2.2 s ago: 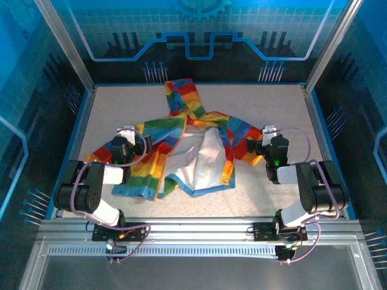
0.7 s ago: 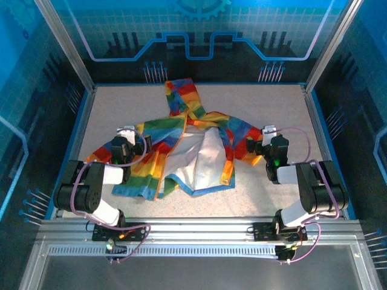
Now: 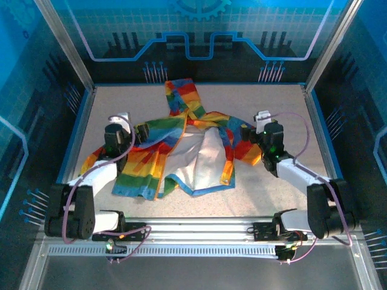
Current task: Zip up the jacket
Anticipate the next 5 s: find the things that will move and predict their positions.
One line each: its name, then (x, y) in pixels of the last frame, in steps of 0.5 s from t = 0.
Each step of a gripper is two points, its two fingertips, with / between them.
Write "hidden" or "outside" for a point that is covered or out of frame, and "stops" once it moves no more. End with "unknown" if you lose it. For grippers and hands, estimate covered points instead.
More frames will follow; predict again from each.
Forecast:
robot's left gripper: (126, 126)/(144, 125) (149, 154)/(159, 151) (146, 184)/(157, 180) (143, 183)/(155, 181) (153, 186)/(154, 186) (168, 174)/(168, 174) (172, 177)/(172, 177) (174, 171)/(174, 171) (173, 169)/(173, 169) (172, 169)/(172, 169) (160, 167)/(168, 162)
robot's right gripper: (245, 125)/(266, 122) (209, 152)/(219, 148) (207, 167)/(214, 165) (218, 161)/(225, 160) (221, 159)/(229, 158) (204, 155)/(209, 154) (189, 168)/(193, 168) (185, 171)/(186, 171) (181, 170)/(187, 173) (181, 170)/(181, 171) (178, 165)/(179, 165)

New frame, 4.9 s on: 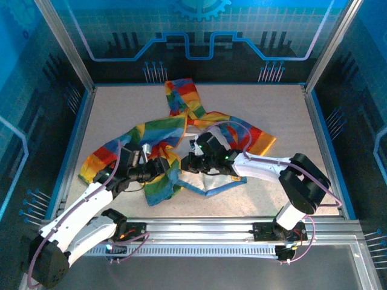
robot's left gripper: (162, 171)/(169, 166) (165, 168)/(171, 165) (172, 172)/(176, 169) (176, 171)/(178, 169) (175, 170)/(175, 170) (175, 171)/(175, 171) (173, 173)/(175, 170) (174, 171)/(176, 168) (175, 169)/(175, 169) (176, 172)/(176, 172) (176, 173)/(177, 171)

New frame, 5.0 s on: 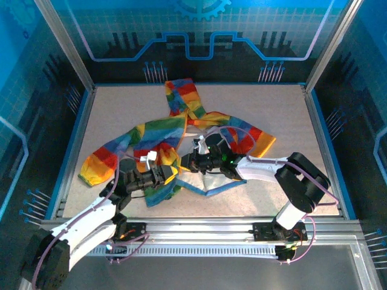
robot's left gripper: (176, 173)/(177, 171) (178, 172)/(179, 170) (178, 171)/(179, 169) (177, 171)/(179, 169) (177, 172)/(178, 169) (177, 171)/(177, 170) (174, 172)/(174, 172) (183, 176)/(184, 176) (191, 174)/(191, 174) stops
robot's right gripper: (178, 165)/(179, 165) (178, 164)/(178, 164) (178, 164)/(178, 164) (178, 163)/(179, 163) (178, 164)/(178, 164) (178, 164)/(178, 164) (193, 157)/(200, 160) (233, 169)/(239, 170) (236, 174)/(242, 175) (238, 169)/(244, 170) (239, 170)/(242, 170)

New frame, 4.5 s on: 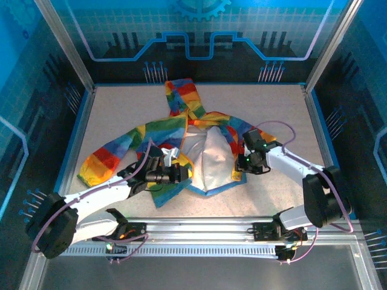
robot's left gripper: (191, 174)/(191, 174) (191, 174)/(191, 174) (191, 175)/(191, 175) (189, 178)/(189, 177) (189, 179)/(189, 179) (189, 179)/(189, 179) (189, 176)/(190, 176) (200, 176)/(201, 176) (205, 179)/(205, 179) stops
robot's right gripper: (238, 169)/(244, 169) (240, 170)/(242, 170) (232, 157)/(233, 157) (206, 169)/(211, 167) (212, 175)/(222, 174) (207, 176)/(216, 176) (209, 171)/(209, 171) (216, 180)/(218, 179) (213, 178)/(217, 177) (210, 179)/(218, 179) (213, 176)/(213, 176)

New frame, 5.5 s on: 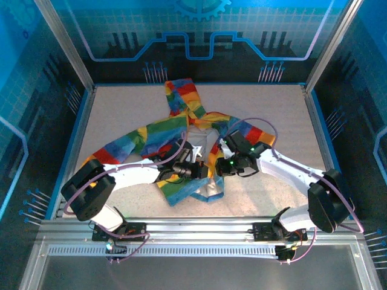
robot's left gripper: (209, 174)/(209, 174) (213, 179)/(213, 179) (215, 178)/(215, 178) (215, 179)/(215, 179) (212, 180)/(213, 180) (193, 157)/(193, 157) (183, 159)/(183, 159) (183, 157)/(183, 158) (180, 163)/(180, 163) (182, 157)/(182, 157) (183, 156)/(183, 156)
robot's right gripper: (218, 172)/(218, 172) (224, 181)/(225, 181) (221, 184)/(227, 184) (221, 185)/(227, 184) (223, 182)/(223, 182) (210, 168)/(211, 168) (198, 157)/(198, 157) stops

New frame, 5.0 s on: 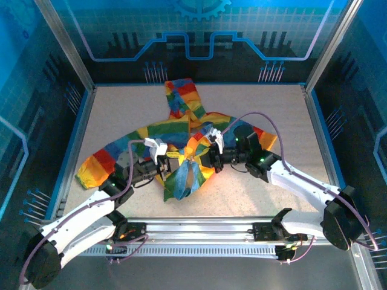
robot's left gripper: (183, 156)/(183, 156) (183, 153)/(183, 153) (183, 152)/(183, 152) (183, 152)/(183, 152) (183, 151)/(183, 152) (182, 152)/(183, 152) (182, 154)/(182, 154) (183, 157)/(183, 157) (184, 164)/(184, 164) (179, 170)/(183, 173) (175, 174)/(180, 173)
robot's right gripper: (196, 158)/(196, 158) (194, 158)/(194, 158) (193, 158)/(193, 158) (192, 158)/(192, 158) (191, 157)/(191, 157) (191, 156)/(191, 156) (191, 155)/(191, 154) (191, 156)/(191, 156) (192, 163)/(192, 163) (195, 169)/(195, 169) (194, 167)/(194, 167)

